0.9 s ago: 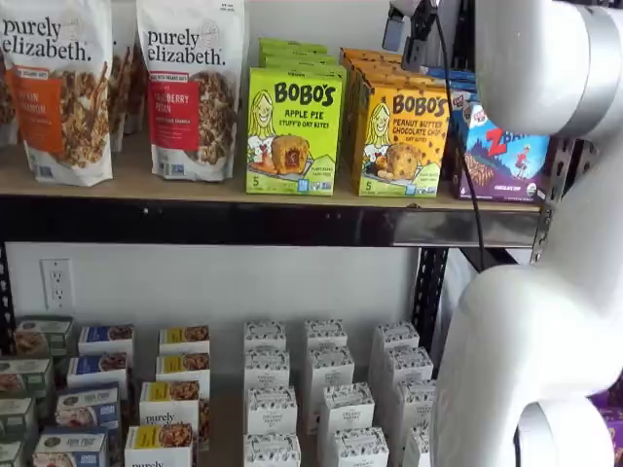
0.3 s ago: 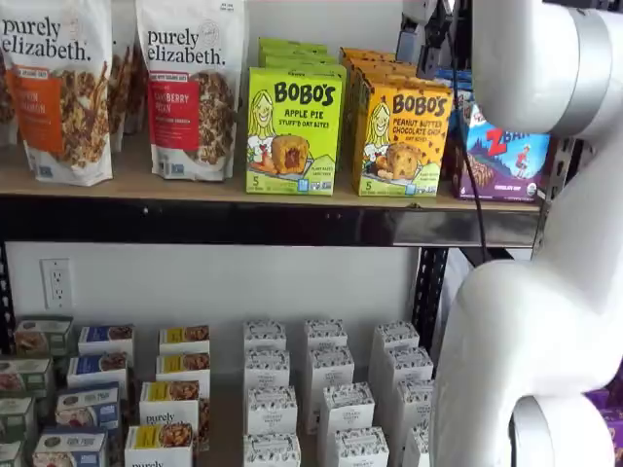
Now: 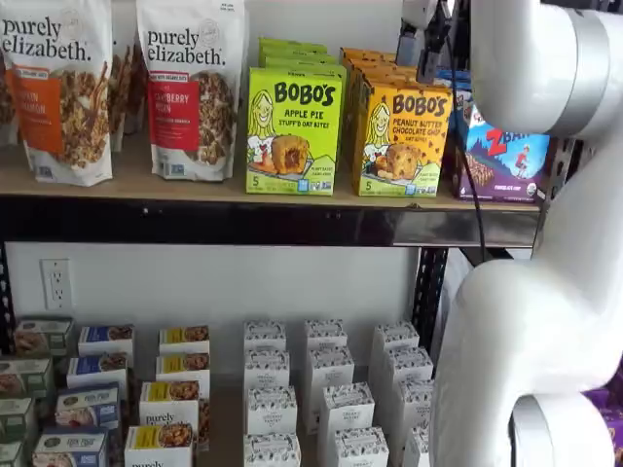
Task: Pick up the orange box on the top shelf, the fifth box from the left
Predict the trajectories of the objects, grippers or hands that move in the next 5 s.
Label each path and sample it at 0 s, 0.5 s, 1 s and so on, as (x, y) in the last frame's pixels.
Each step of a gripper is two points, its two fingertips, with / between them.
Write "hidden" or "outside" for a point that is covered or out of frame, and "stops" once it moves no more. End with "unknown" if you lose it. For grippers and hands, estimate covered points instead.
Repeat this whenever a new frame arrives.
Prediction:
robot gripper: (404, 65)/(424, 83) (401, 76)/(422, 92) (402, 86)/(423, 103) (401, 91)/(423, 109) (400, 96)/(421, 114) (401, 100)/(420, 117) (403, 105)/(418, 120) (405, 110)/(417, 123) (407, 113)/(416, 124) stops

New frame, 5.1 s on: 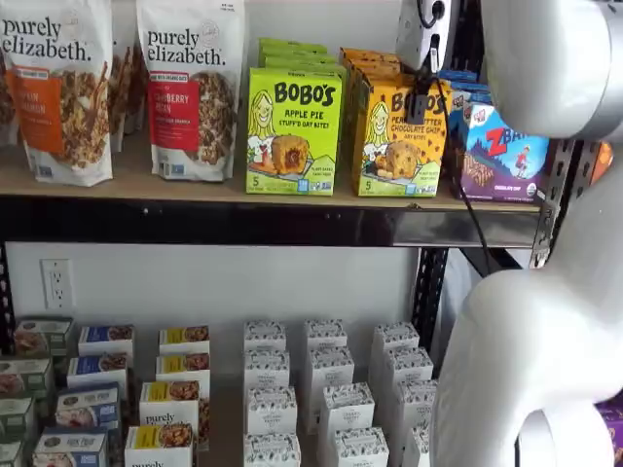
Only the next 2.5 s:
orange Bobo's oat bites box: (401, 136) (414, 135) (426, 129) (442, 122) (457, 124) (471, 139)
robot gripper: (407, 115)/(414, 125) (419, 113)/(426, 122) (433, 107)/(441, 116) (450, 100)/(459, 108) (467, 101)/(476, 109) (482, 114)/(492, 122)

